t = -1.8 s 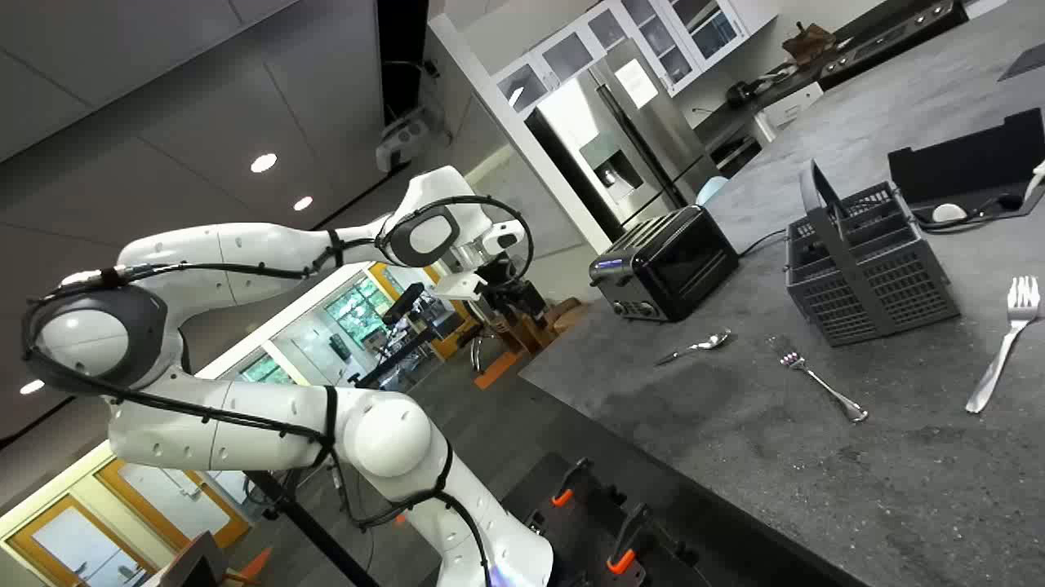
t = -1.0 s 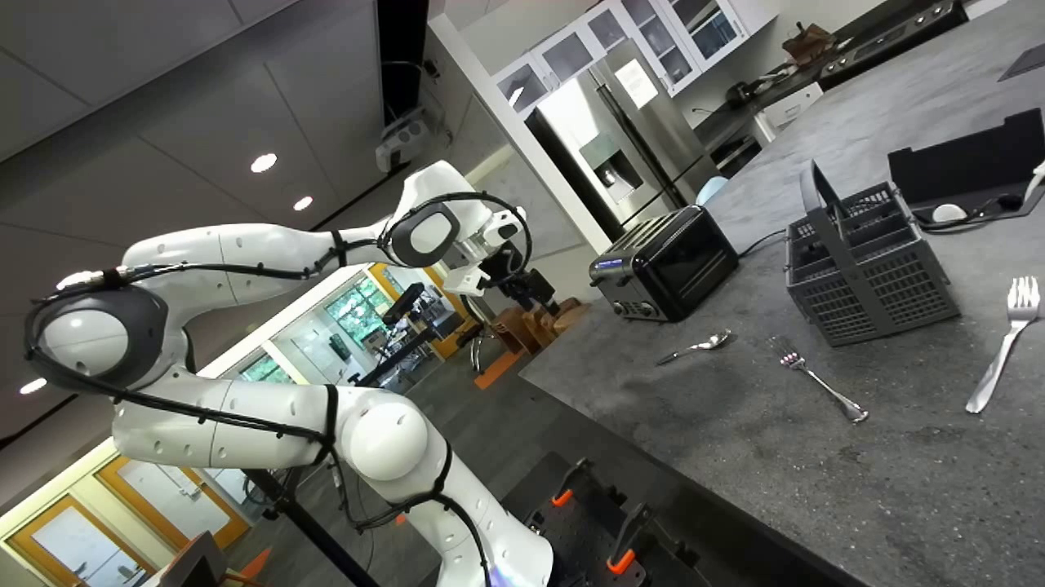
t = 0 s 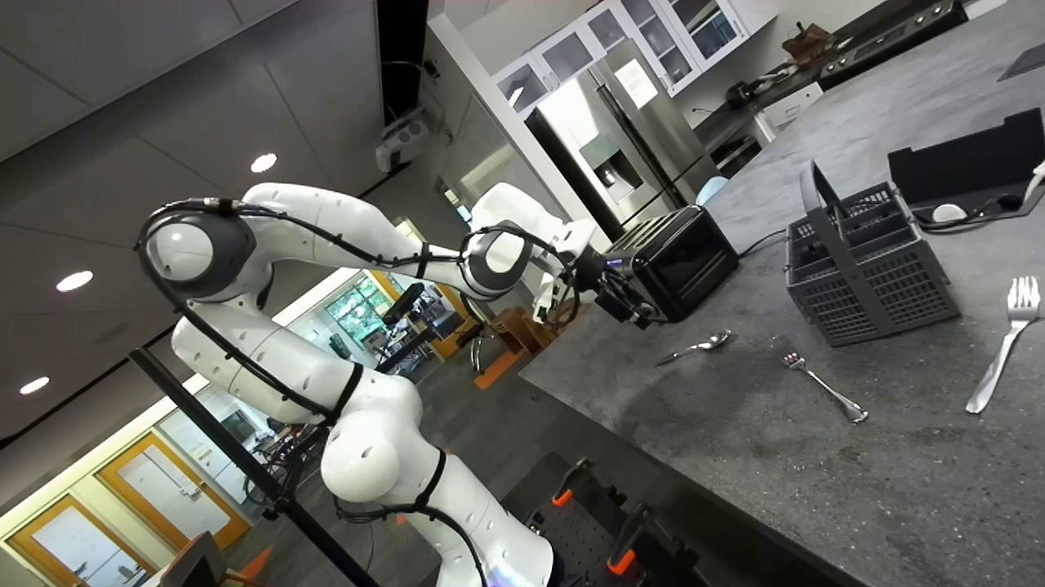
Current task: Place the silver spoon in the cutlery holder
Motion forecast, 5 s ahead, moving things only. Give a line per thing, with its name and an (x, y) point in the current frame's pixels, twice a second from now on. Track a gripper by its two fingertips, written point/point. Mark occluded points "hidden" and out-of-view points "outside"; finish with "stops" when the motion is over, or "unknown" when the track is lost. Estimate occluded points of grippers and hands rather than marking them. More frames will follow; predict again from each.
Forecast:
silver spoon: (696, 346) (696, 346) (696, 346) (696, 346) (696, 346) (696, 346) (696, 346) (696, 344) (692, 316) (687, 276) (690, 245)
gripper: (648, 321)/(640, 301) (653, 342)/(649, 319) (651, 344)/(655, 319) (662, 343)/(667, 318) (675, 352)/(679, 327) (689, 356)/(692, 329) (698, 356)/(700, 341) (701, 349)/(702, 346) (700, 324)/(700, 322) (693, 272)/(693, 270) (697, 245)/(697, 243)

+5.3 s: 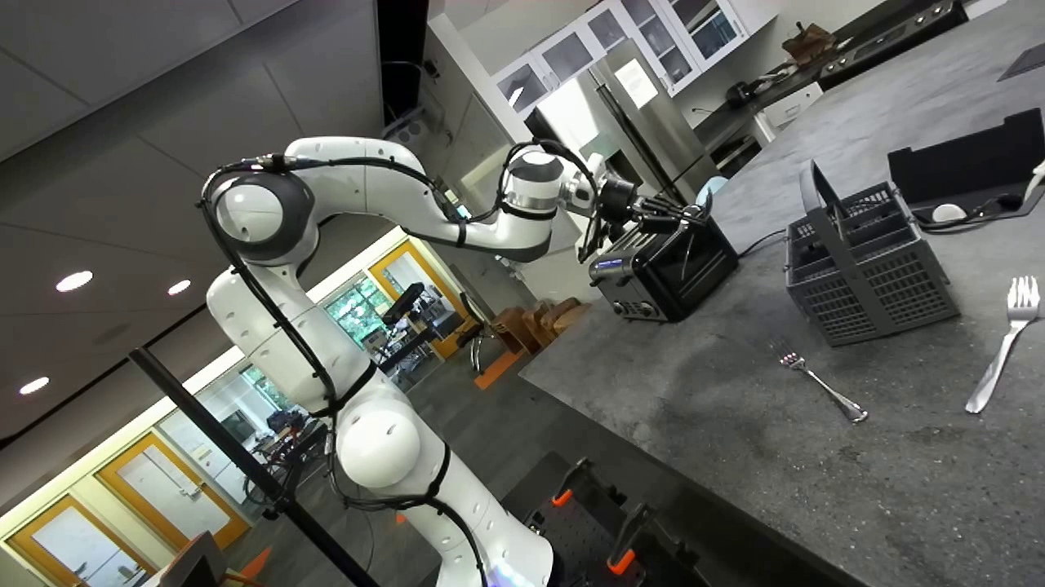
silver spoon: (694, 232) (716, 200) (731, 184) (731, 167) (737, 153) (760, 168) (772, 183) (782, 195) (792, 214) (794, 249) (794, 254)
gripper: (702, 228)/(703, 226) (723, 189)/(724, 188) (735, 182)/(736, 181) (736, 158)/(736, 156) (739, 144)/(739, 144) (761, 161)/(761, 160) (772, 179)/(772, 178) (783, 192)/(783, 191) (793, 210)/(793, 208) (781, 207)/(780, 199) (746, 174)/(743, 163)

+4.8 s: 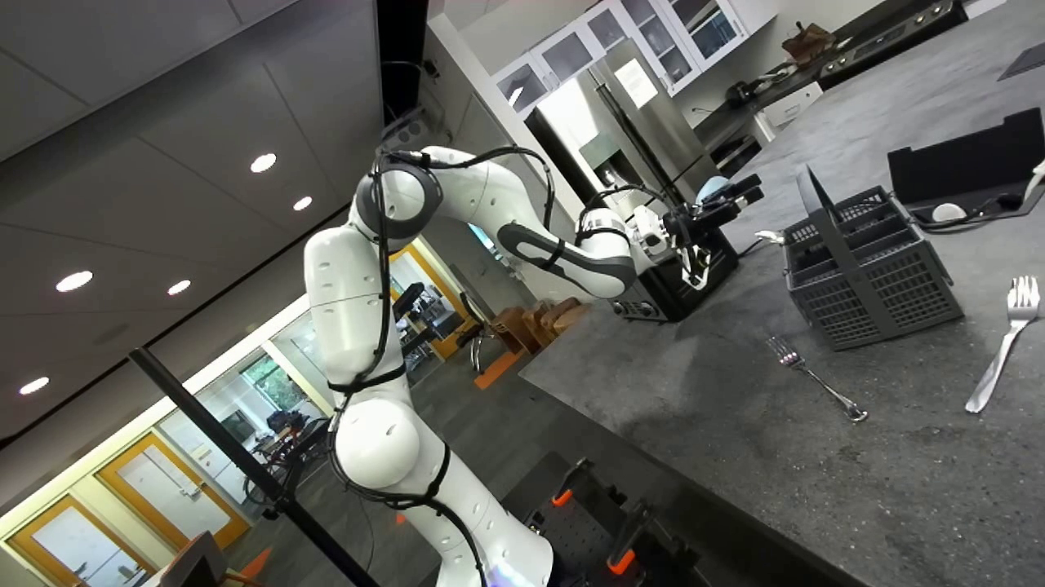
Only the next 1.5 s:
gripper: (760, 191)/(757, 180) (728, 158)/(724, 145) (699, 159)/(694, 147) (689, 177)/(689, 168)

